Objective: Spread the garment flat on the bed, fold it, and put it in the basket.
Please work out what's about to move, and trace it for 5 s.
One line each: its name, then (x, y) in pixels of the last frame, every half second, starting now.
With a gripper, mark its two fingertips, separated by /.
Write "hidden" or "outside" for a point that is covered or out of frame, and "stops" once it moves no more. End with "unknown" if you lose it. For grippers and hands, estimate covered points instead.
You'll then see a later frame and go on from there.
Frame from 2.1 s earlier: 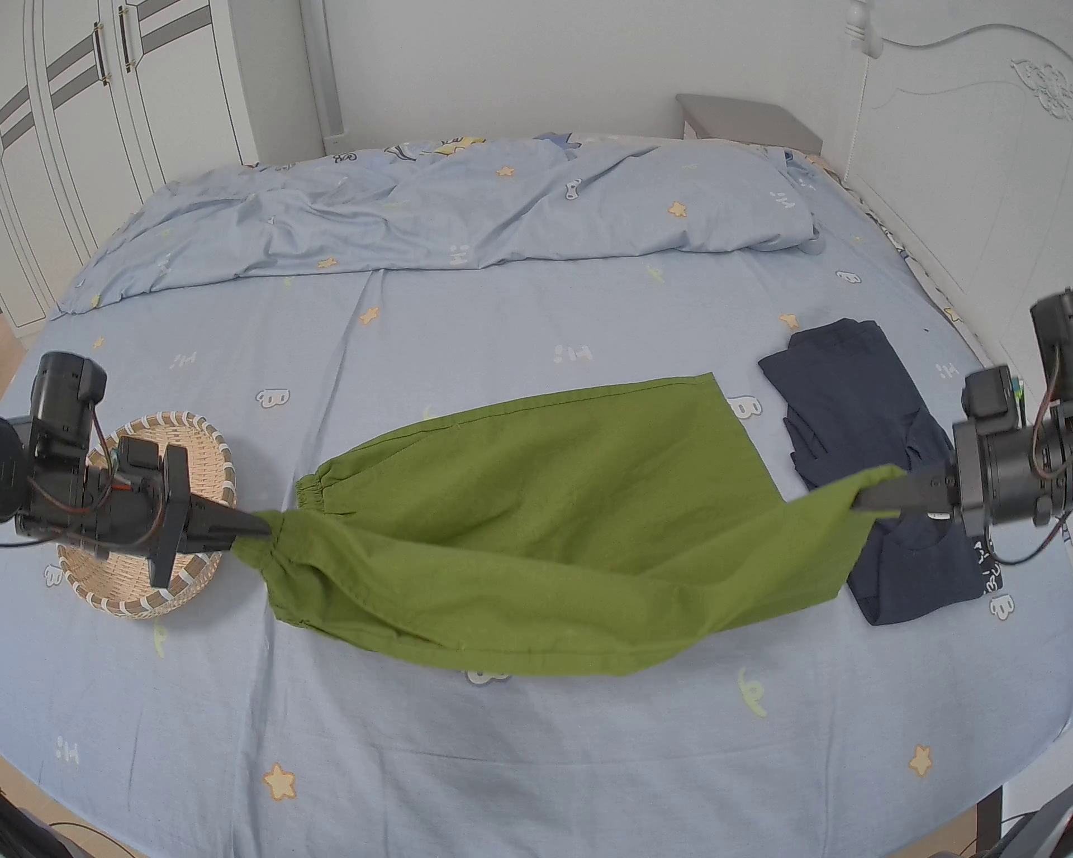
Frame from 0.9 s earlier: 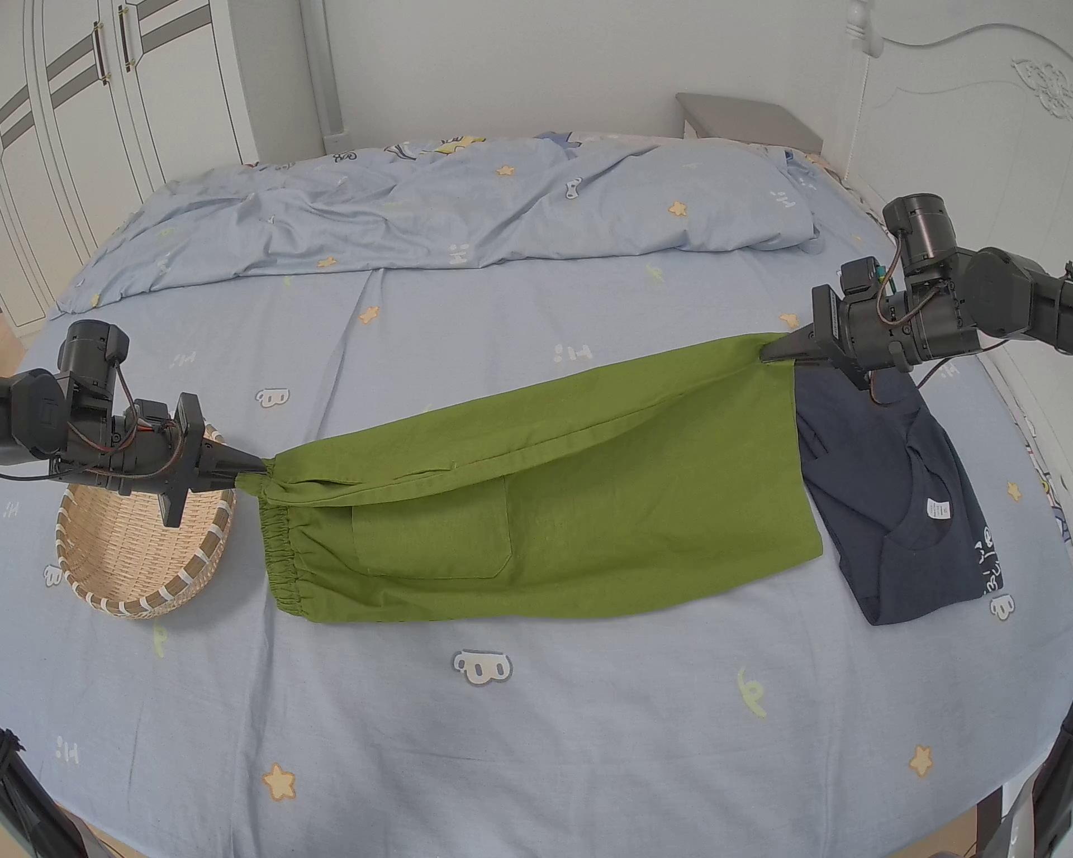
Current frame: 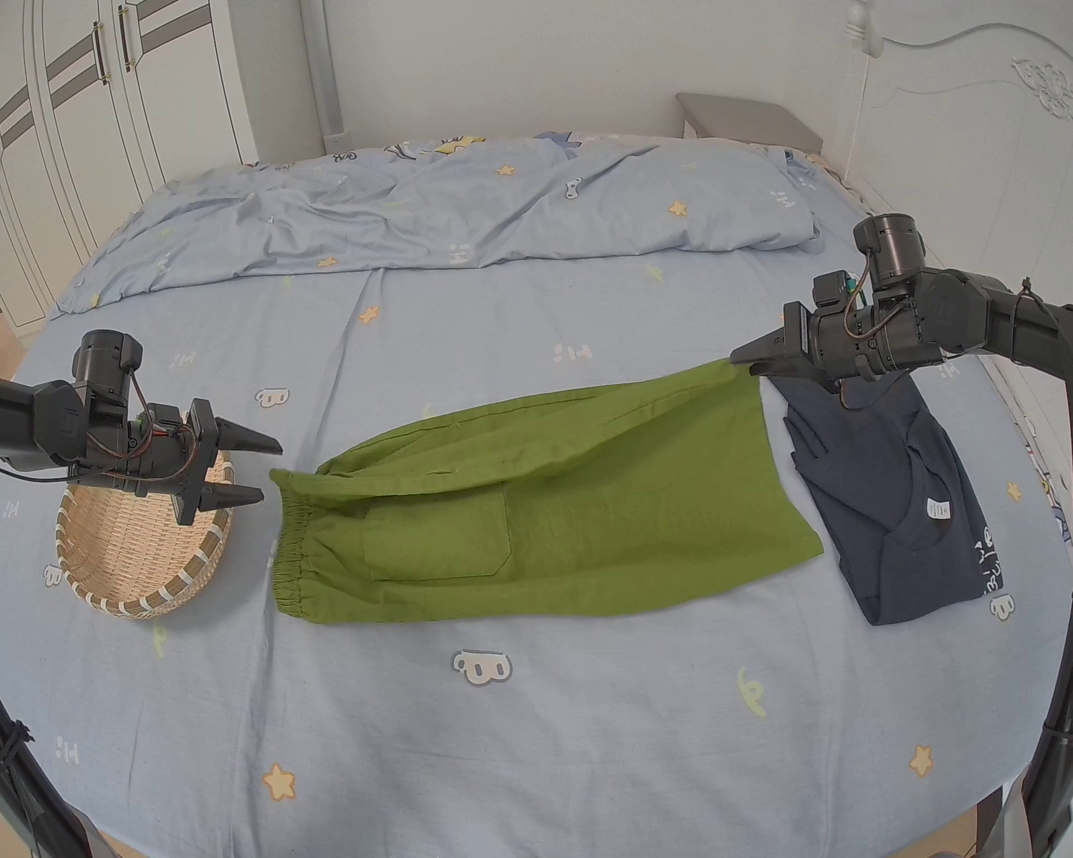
green shorts: (550, 503) (543, 503) (543, 503) (547, 499) (547, 499) (547, 499) (547, 499) (547, 499) (547, 499) (545, 499) (523, 499)
robot's left gripper: (257, 488)/(274, 445) (273, 501)/(304, 424) (318, 463)/(350, 391) (326, 431)/(354, 366) (302, 452)/(333, 378) (277, 520)/(309, 463) (285, 564)/(319, 515) (292, 556)/(326, 512) (308, 560)/(342, 519) (322, 537)/(326, 530) (293, 521)/(296, 514)
robot's right gripper: (727, 361)/(746, 373) (709, 398)/(759, 426) (734, 447)/(777, 470) (762, 439)/(797, 459) (763, 439)/(798, 458) (754, 450)/(790, 466) (752, 453)/(787, 469) (747, 457)/(783, 472) (748, 457)/(783, 473) (758, 449)/(794, 468) (748, 485)/(788, 507)

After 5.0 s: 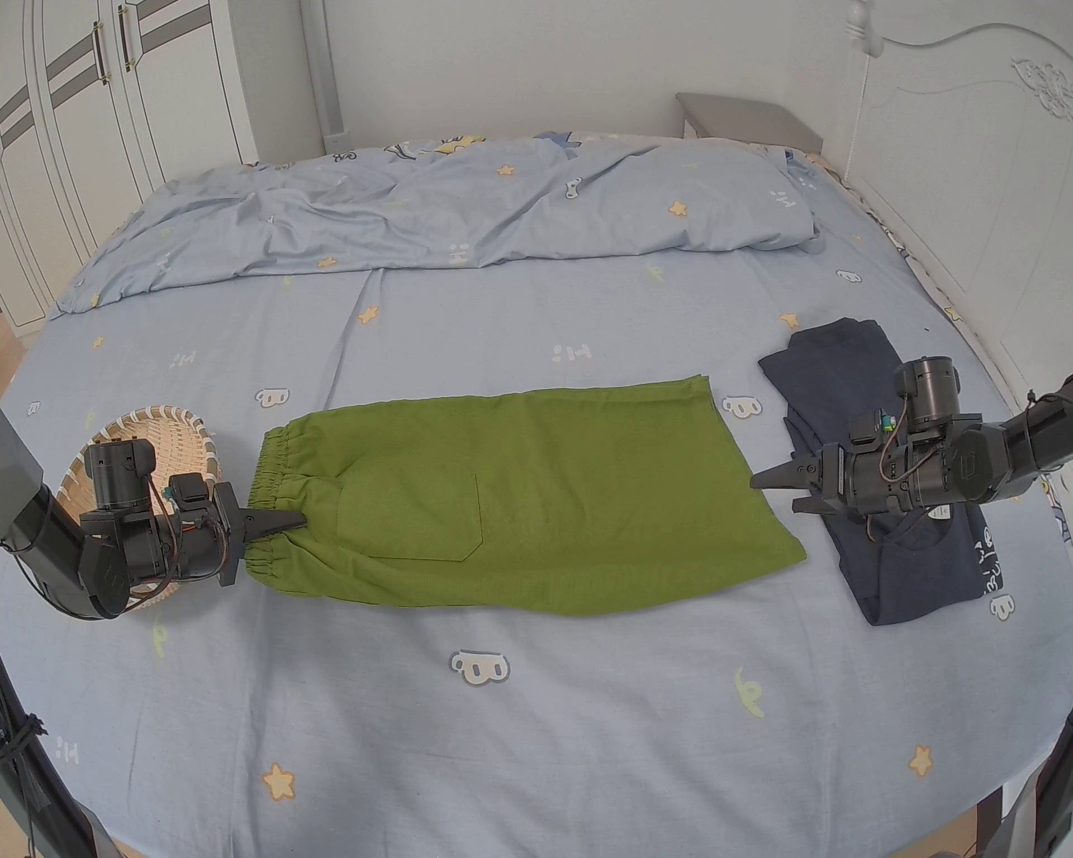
green shorts: (523, 499) (522, 500) (521, 501) (521, 501) (527, 511) (540, 561) (540, 674) (538, 695) (523, 694) (503, 694) (471, 695)
robot's left gripper: (293, 521)/(296, 514) (292, 520)/(295, 512) (292, 518)/(295, 510) (291, 518)/(294, 510) (291, 520)/(294, 512) (291, 576)/(295, 569) (261, 685)/(265, 680) (253, 713)/(258, 709) (249, 711)/(255, 708) (222, 653)/(229, 652) (186, 642)/(193, 642)
robot's right gripper: (748, 485)/(788, 507) (724, 519)/(766, 540) (708, 540)/(751, 561) (730, 541)/(749, 552) (751, 529)/(755, 531) (777, 616)/(780, 617) (794, 740)/(797, 740) (794, 763)/(798, 762) (785, 743)/(823, 728) (812, 612)/(848, 615) (819, 597)/(854, 601)

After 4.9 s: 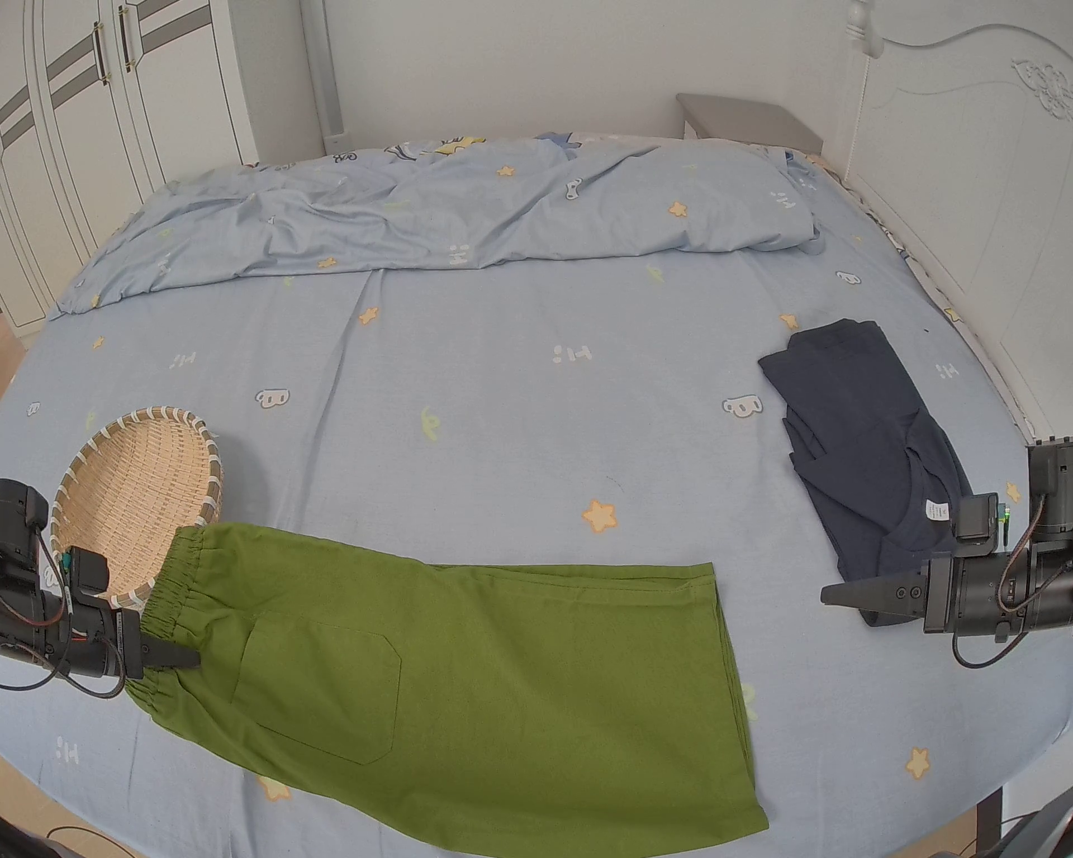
green shorts: (469, 695) (476, 693) (517, 691) (557, 694) (579, 704) (588, 707) (592, 709) (592, 709) (594, 709) stops
robot's left gripper: (185, 650)/(192, 650) (229, 633)/(239, 637) (367, 636)/(381, 647) (541, 702)/(557, 718) (612, 713)/(640, 734) (668, 677)/(802, 734) (485, 604)/(579, 593) (394, 650)/(458, 637) (423, 696)/(490, 689) (484, 706)/(554, 698) (516, 725)/(556, 721)
robot's right gripper: (819, 598)/(854, 602) (820, 595)/(854, 600) (818, 599)/(852, 602) (816, 606)/(851, 608) (814, 613)/(849, 615) (814, 613)/(849, 615) (764, 654)/(801, 638) (597, 781)/(657, 736) (614, 833)/(675, 791) (656, 802)/(709, 769) (660, 803)/(711, 770)

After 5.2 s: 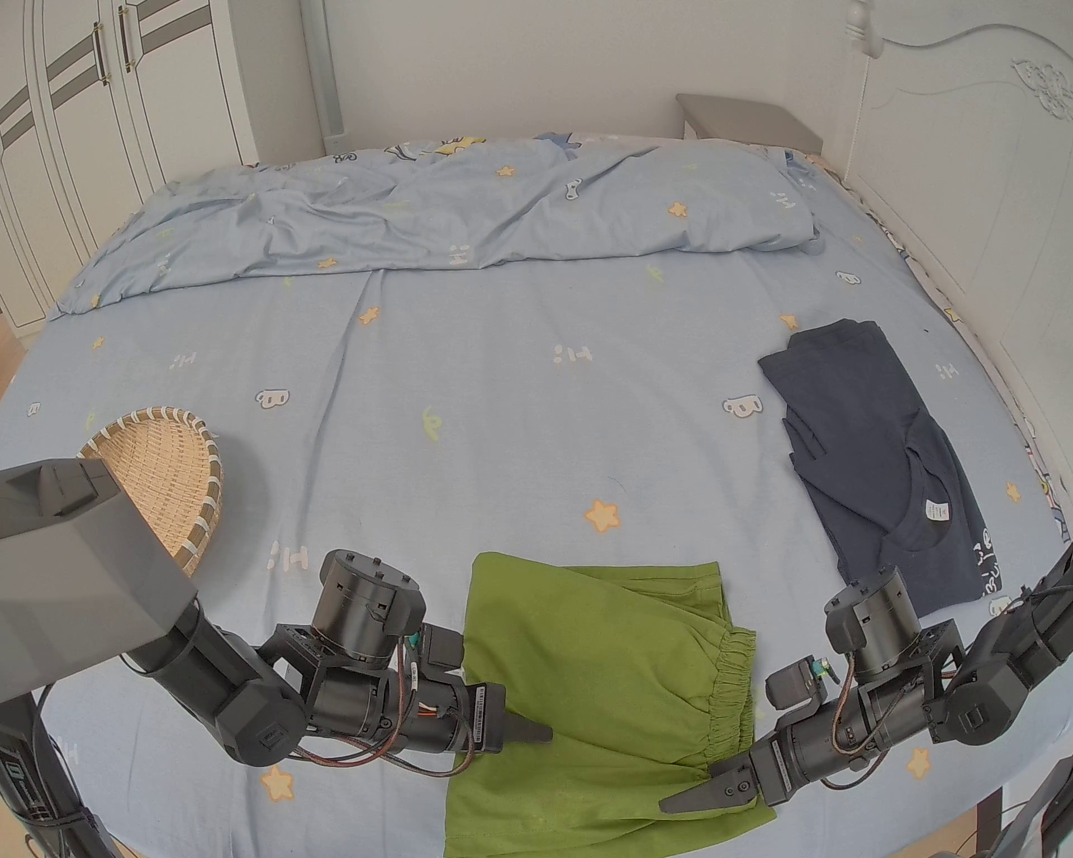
green shorts: (602, 711) (578, 692) (513, 653) (493, 640) (512, 654) (488, 660) (421, 528) (332, 421) (290, 457) (283, 511) (285, 514)
woven basket: (136, 508) (136, 508) (141, 513) (171, 520) (237, 524) (267, 538) stops
robot's left gripper: (538, 728)/(544, 727) (516, 696)/(522, 695) (455, 654)/(462, 652) (443, 622)/(449, 620) (460, 640)/(466, 638) (473, 640)/(480, 641) (388, 453)/(394, 453) (277, 326)/(282, 324) (231, 380)/(236, 377) (208, 487)/(212, 483) (229, 548)/(234, 544)
robot's right gripper: (659, 807)/(708, 774) (695, 716)/(743, 699) (766, 578)/(804, 586) (777, 573)/(813, 579) (779, 571)/(815, 577) (792, 560)/(825, 565) (804, 553)/(834, 557) (807, 552)/(836, 556) (805, 556)/(834, 559) (795, 578)/(823, 575) (788, 589)/(818, 584)

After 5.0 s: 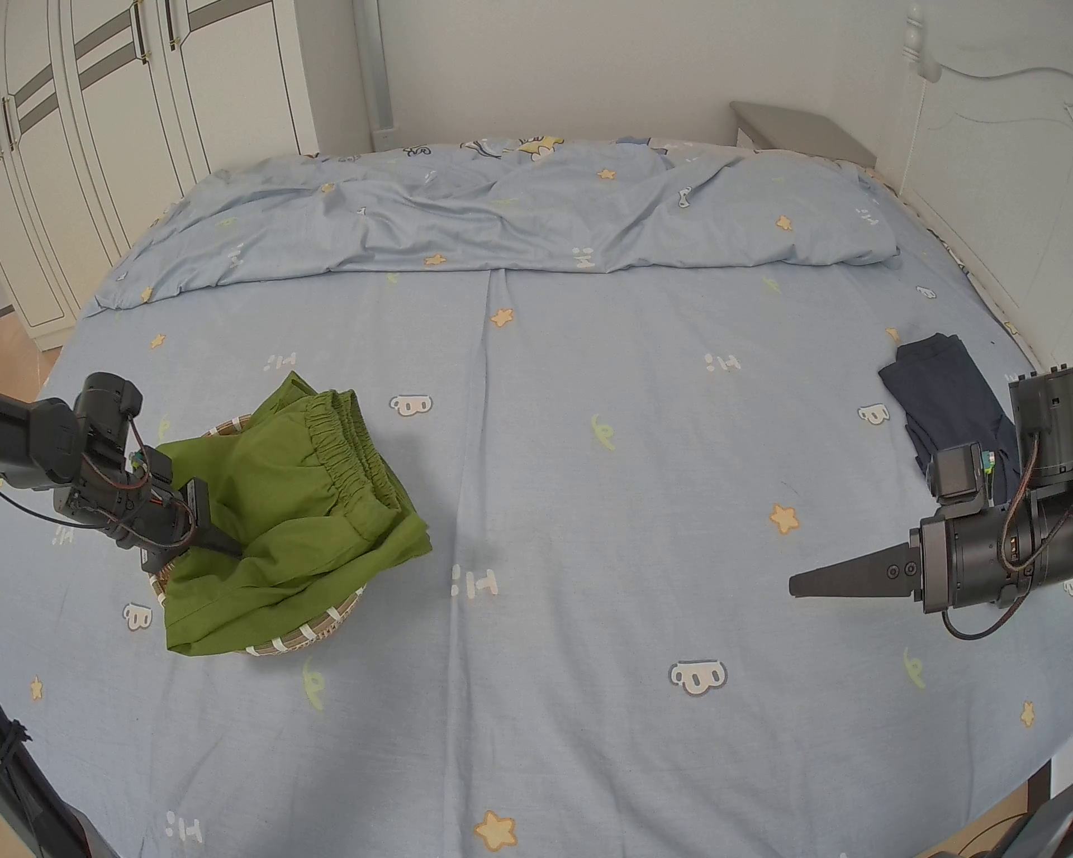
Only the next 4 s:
robot's left gripper: (229, 548)/(234, 544) (247, 571)/(257, 565) (180, 543)/(244, 514) (127, 495)/(198, 462) (48, 583)/(111, 561) (59, 720)/(116, 741) (57, 721)/(139, 774) (54, 721)/(131, 767) (54, 721)/(130, 766)
robot's right gripper: (788, 589)/(818, 584) (785, 595)/(815, 588) (785, 594)/(815, 588) (856, 580)/(878, 572) (973, 690)/(984, 645) (967, 807)/(992, 737) (975, 787)/(1017, 729) (1030, 700)/outside (1012, 716)/(1068, 679)

